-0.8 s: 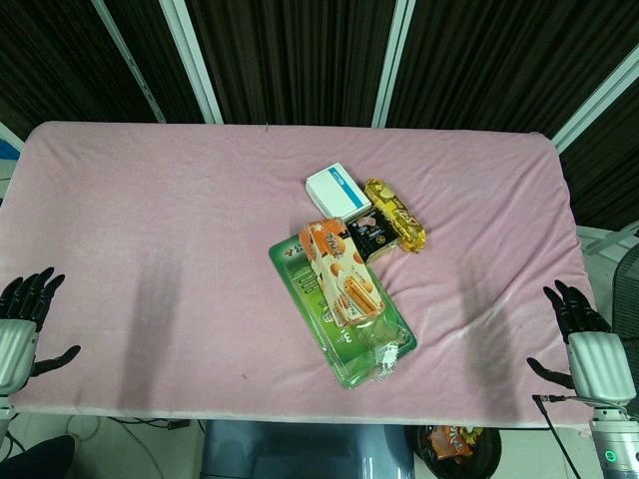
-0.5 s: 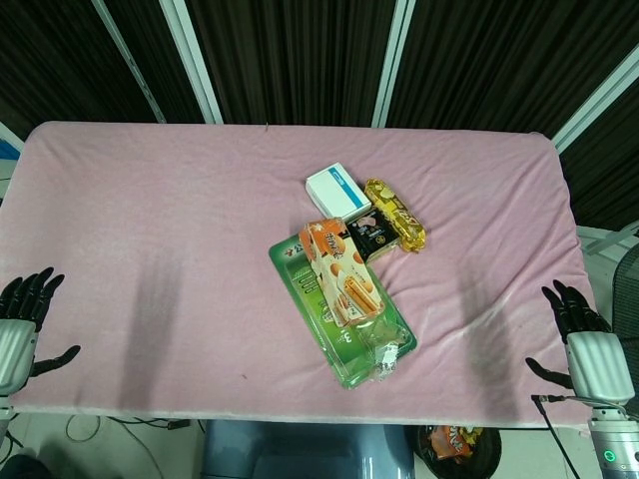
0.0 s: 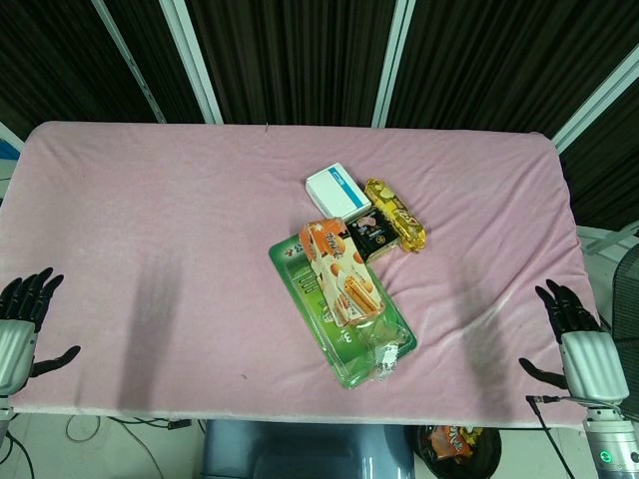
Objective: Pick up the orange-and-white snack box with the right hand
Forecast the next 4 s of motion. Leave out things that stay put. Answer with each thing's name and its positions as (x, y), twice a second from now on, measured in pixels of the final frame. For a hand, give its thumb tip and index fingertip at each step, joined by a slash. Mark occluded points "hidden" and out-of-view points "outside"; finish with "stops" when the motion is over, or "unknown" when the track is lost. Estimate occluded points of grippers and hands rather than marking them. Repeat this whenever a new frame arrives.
orange-and-white snack box: (340, 271) (340, 271) (340, 271) (340, 271) (339, 271) (343, 270) (346, 269) (353, 251) (399, 274)
right hand: (519, 359)/(536, 286) (471, 338)/(476, 266) (416, 325)/(421, 251) (367, 320)/(371, 247) (339, 314)/(345, 244) (343, 313)/(355, 246) (349, 312)/(361, 248) (355, 298)/(367, 221) (399, 327)/(413, 250)

